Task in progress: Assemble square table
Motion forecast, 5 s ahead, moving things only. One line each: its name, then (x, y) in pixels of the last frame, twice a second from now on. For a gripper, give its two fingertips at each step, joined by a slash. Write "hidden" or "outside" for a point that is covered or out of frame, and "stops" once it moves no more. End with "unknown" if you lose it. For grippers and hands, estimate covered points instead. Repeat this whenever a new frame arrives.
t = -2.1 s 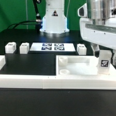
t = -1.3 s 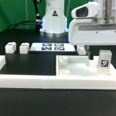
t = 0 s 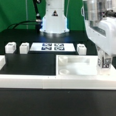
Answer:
gripper: (103, 59)/(106, 62) (104, 59)/(107, 63) (99, 60)/(115, 64) (96, 60)/outside (97, 61)/outside (100, 61)/(111, 61) (102, 59)/(108, 62) (104, 59)/(105, 63) (103, 57)/(110, 63) (98, 59)/(115, 63) (92, 61)/outside

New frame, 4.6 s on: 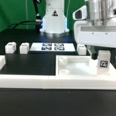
white square tabletop: (81, 67) (80, 67) (79, 67) (77, 66) stops
white table leg with tags: (104, 64) (102, 64) (101, 64) (97, 63) stops
gripper: (96, 59)/(115, 63) (92, 61)/outside (97, 61)/(108, 61) (92, 60)/(102, 61) (92, 60)/(102, 62) (86, 60)/(108, 63) (86, 60)/(108, 63) (89, 44)/(112, 44) (88, 42)/(111, 41) (85, 44)/(103, 43) (85, 44)/(102, 43)

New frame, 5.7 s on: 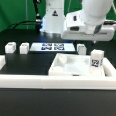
white table leg with tags: (82, 49) (82, 49) (82, 49) (81, 49) (79, 44) (72, 33) (63, 27) (55, 23) (52, 24) (51, 24) (49, 25)
gripper: (76, 44)/(91, 44) (77, 47)/(91, 48) (75, 48)/(89, 50) (78, 48)/(85, 49) (78, 48)/(84, 49) (64, 30)/(71, 30) (63, 31)/(70, 31) (49, 21)/(58, 21) (49, 24)/(59, 24) (43, 21)/(54, 23) (43, 22)/(54, 23)

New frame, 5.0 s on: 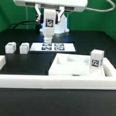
white table leg with tags: (96, 63) (96, 63) (96, 63) (96, 63) (96, 63) (96, 63) (96, 63) (96, 63) (97, 61) (99, 59) (99, 59)
white table leg with tags: (49, 25) (52, 27) (51, 46) (50, 45) (50, 44) (57, 49) (59, 53) (58, 57) (61, 59) (65, 60) (65, 59)
gripper: (43, 22)/(54, 23) (46, 24)/(56, 24) (45, 43)/(55, 44) (45, 44)/(55, 44) (47, 42)/(57, 42) (54, 47)/(64, 47) (54, 51)/(63, 51) (51, 53)/(61, 53) (53, 57)/(63, 57) (59, 59)/(69, 59) (58, 59)/(69, 59)

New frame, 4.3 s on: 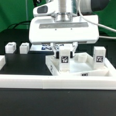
gripper: (59, 59)/(69, 58) (58, 59)/(69, 59) (54, 59)/(73, 59) (52, 59)/(75, 59) (52, 59)/(75, 59) (52, 59)/(75, 59) (58, 50)/(81, 47) (63, 47)/(85, 44) (55, 46)/(77, 45) (54, 50)/(76, 49) (57, 54)/(80, 55)

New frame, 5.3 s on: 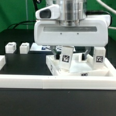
white square tabletop: (75, 66) (75, 66) (75, 66) (78, 67) (80, 67) (80, 67) stops
white table leg with tags: (99, 59) (99, 59) (99, 59) (100, 62) (102, 63) (103, 63) (103, 63) (103, 63) (104, 64) stops
gripper: (59, 59)/(81, 60) (61, 60)/(72, 61) (62, 60)/(71, 62) (66, 61)/(68, 65) (69, 62)/(71, 65) (64, 58)/(77, 63) (55, 57)/(78, 58) (59, 58)/(74, 58) (61, 58)/(71, 59) (62, 57)/(65, 60) (62, 57)/(66, 62)

